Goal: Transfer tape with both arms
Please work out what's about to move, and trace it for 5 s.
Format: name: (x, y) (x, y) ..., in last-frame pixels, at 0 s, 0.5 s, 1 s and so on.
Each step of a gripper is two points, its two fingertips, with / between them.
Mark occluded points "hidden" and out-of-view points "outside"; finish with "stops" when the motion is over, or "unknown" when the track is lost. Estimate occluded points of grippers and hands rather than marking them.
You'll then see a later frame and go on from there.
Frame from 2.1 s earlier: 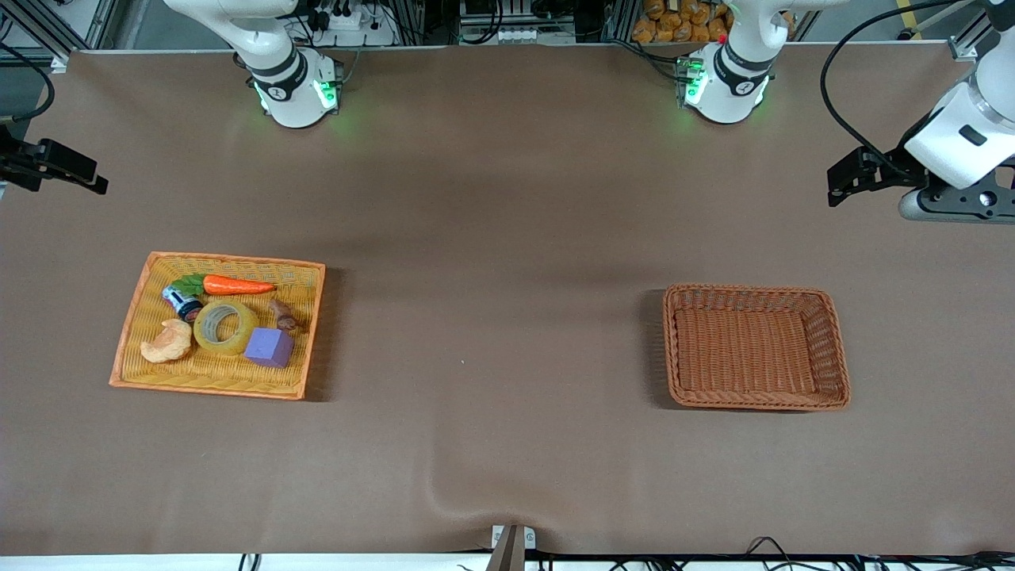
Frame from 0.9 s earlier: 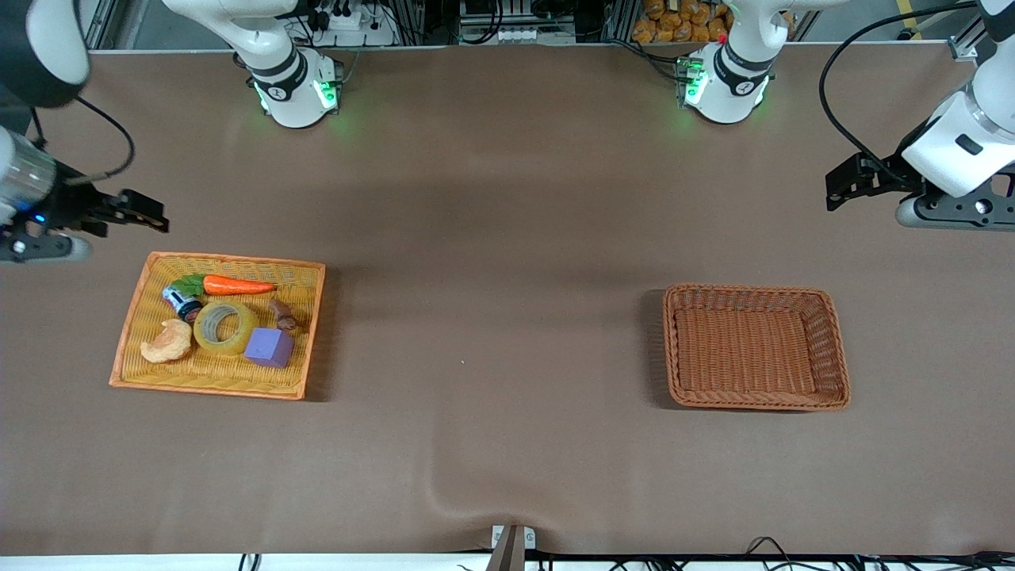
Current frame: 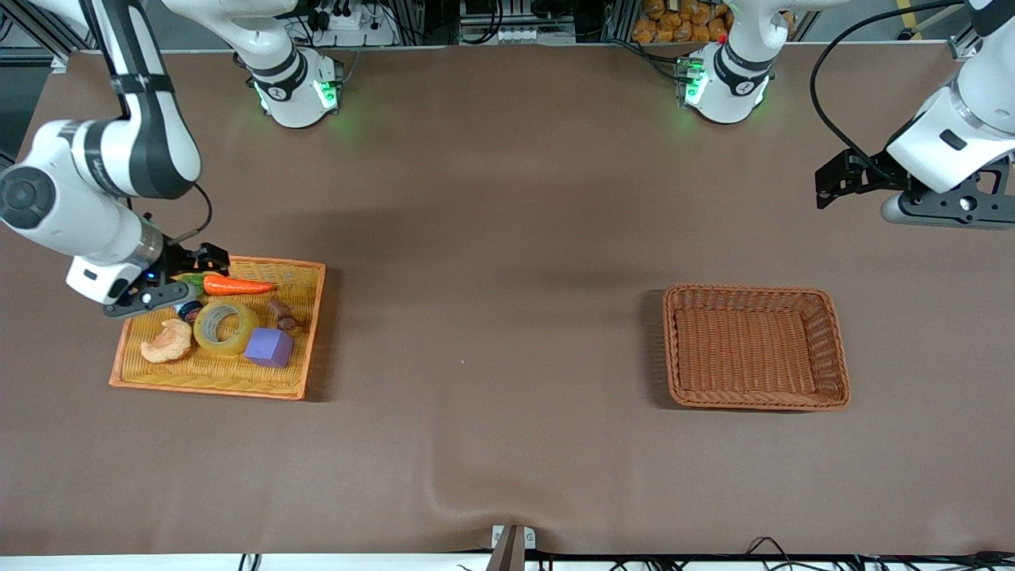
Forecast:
yellow tape roll: (225, 327) (225, 327) (225, 327) (224, 328) (213, 325) (281, 313) (419, 297) (528, 294) stops
robot's left gripper: (821, 204)/(888, 209) (821, 204)/(888, 209) (819, 206)/(885, 211) (808, 218)/(873, 223) (788, 246)/(848, 251) (800, 277)/(854, 277) (851, 307)/(884, 300) (788, 310)/(821, 309) (736, 306)/(775, 300) (743, 272)/(782, 265) (713, 262)/(755, 252)
robot's right gripper: (176, 286)/(224, 272) (194, 311)/(238, 295) (210, 318)/(248, 302) (226, 313)/(247, 305) (237, 312)/(246, 308) (244, 297)/(254, 291) (412, 278)/(423, 275) (544, 286)/(554, 285) (544, 293)/(565, 291) (459, 273)/(511, 273) (318, 262)/(371, 266)

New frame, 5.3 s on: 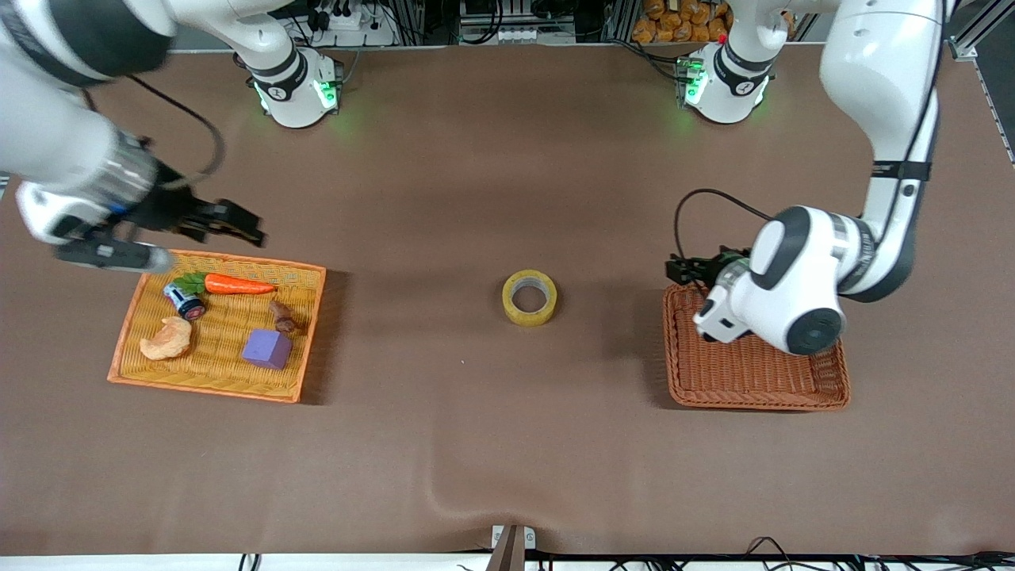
yellow tape roll: (530, 298) (530, 298) (530, 298) (530, 298) (526, 306) (529, 304) (587, 311) (668, 323) (712, 321) (756, 320) (774, 324)
robot's left gripper: (674, 259)/(719, 250) (614, 263)/(661, 254) (535, 289)/(578, 285) (531, 292)/(572, 293) (535, 309)/(557, 310) (540, 312)/(550, 312) (580, 302)/(591, 299) (776, 333)/(784, 324) (851, 339)/(859, 331) (799, 325)/(807, 318) (782, 318)/(789, 311)
robot's right gripper: (210, 237)/(263, 241) (110, 216)/(173, 220) (51, 201)/(116, 207) (48, 209)/(115, 209) (27, 209)/(95, 208) (20, 207)/(90, 206) (17, 207)/(87, 206) (25, 213)/(94, 212) stops

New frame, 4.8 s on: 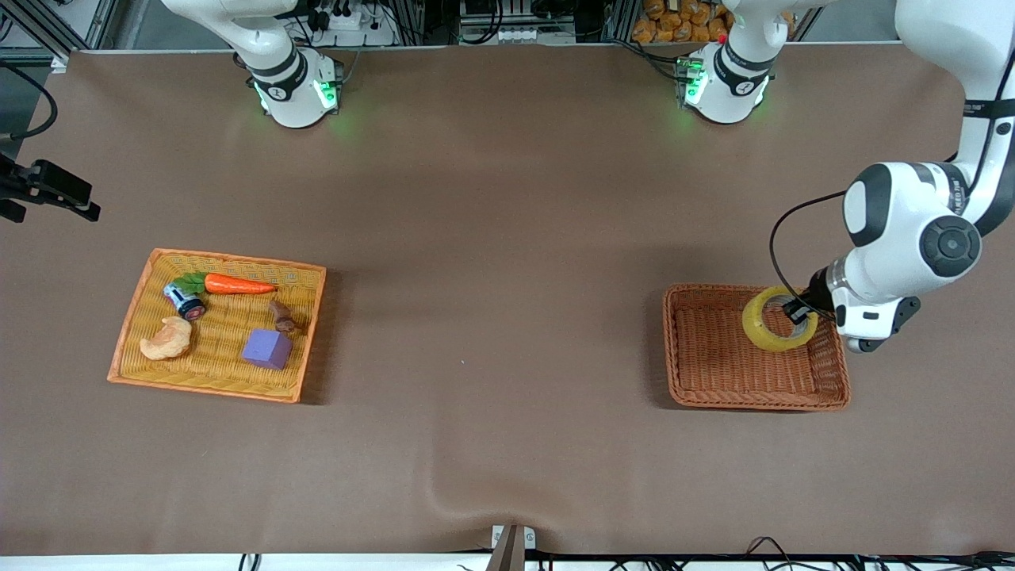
yellow tape roll: (779, 319) (764, 331) (753, 342) (747, 344) (741, 344) stops
robot's left gripper: (788, 310)/(795, 303) (777, 327)/(784, 320) (760, 335)/(767, 329) (757, 336)/(764, 330) (750, 338)/(757, 332) (750, 338)/(757, 332) (746, 340)/(756, 333) (742, 344)/(755, 334) (739, 351)/(760, 335) (749, 355)/(782, 329) (771, 349)/(807, 321)

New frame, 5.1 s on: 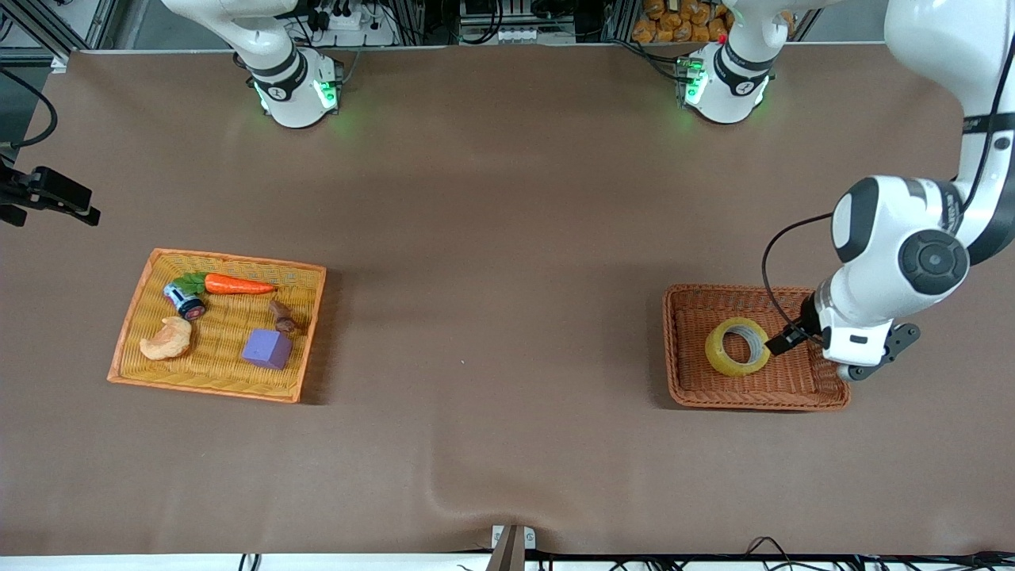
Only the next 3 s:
robot's left gripper: (774, 346)/(810, 318) (785, 320)/(830, 295) (792, 283)/(845, 267) (800, 249)/(855, 241) (781, 225)/(832, 217) (812, 180)/(872, 181) (819, 167)/(885, 173)

